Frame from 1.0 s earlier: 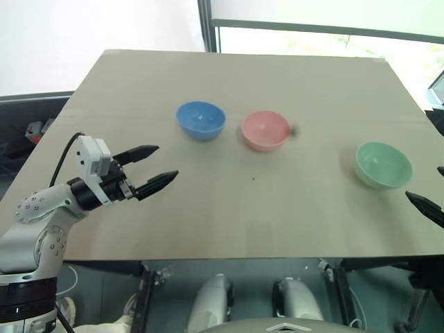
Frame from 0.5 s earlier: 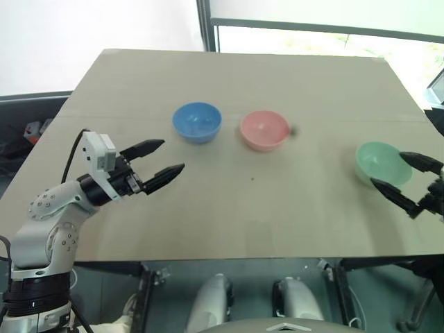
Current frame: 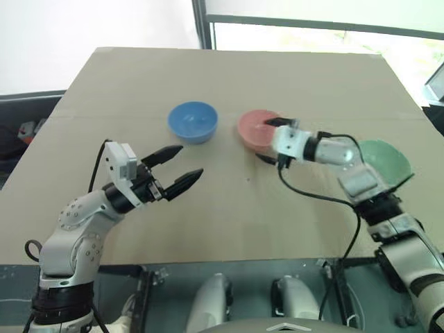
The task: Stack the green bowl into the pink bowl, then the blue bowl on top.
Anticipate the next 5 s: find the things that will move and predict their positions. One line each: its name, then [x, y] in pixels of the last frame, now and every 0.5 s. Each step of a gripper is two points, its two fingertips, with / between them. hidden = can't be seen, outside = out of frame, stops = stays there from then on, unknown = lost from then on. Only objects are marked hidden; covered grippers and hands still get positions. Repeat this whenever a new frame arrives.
pink bowl: [262, 130] [258, 130] [262, 166] [271, 169] [267, 167] [268, 168] stops
green bowl: [382, 164] [376, 161] [376, 161] [386, 165] [380, 163] [322, 157] [271, 162] [271, 165] stops
blue bowl: [193, 123] [189, 123] [189, 123] [198, 121] [194, 122] [195, 122] [196, 121] [196, 121] [195, 121] [232, 105] [279, 162]
left gripper: [183, 146]/[203, 169] [168, 152]/[192, 174] [171, 147]/[194, 169] [185, 147]/[205, 171] [214, 163]/[221, 202] [213, 160]/[221, 196] [209, 153]/[221, 187] [181, 123]/[196, 144] [199, 130]/[209, 143] [233, 126]/[239, 132] [274, 139]/[271, 163]
right gripper: [264, 122]/[255, 153] [251, 151]/[251, 157] [253, 185]/[255, 197] [327, 143]/[313, 162] [359, 164]/[348, 173] [305, 164]/[298, 173] [263, 160]/[257, 176] [280, 132]/[266, 160] [291, 135]/[276, 162] [322, 145]/[303, 167] [345, 152]/[322, 173]

